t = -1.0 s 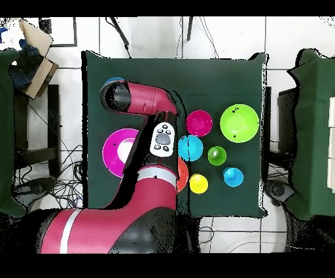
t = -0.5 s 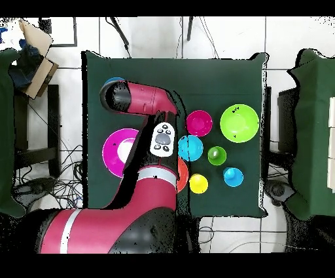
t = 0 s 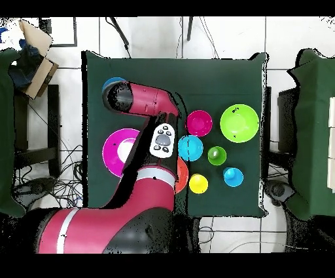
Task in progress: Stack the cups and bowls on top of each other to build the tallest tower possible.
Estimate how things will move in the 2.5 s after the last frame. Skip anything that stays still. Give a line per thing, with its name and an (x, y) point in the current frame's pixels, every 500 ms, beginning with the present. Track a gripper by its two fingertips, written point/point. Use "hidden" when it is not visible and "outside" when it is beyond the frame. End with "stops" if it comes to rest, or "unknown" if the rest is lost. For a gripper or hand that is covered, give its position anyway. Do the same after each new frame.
gripper: (138, 89)/(138, 89) (141, 89)/(141, 89) (140, 84)/(149, 90) (136, 80)/(143, 88) (130, 81)/(137, 90) (136, 87)/(142, 95)

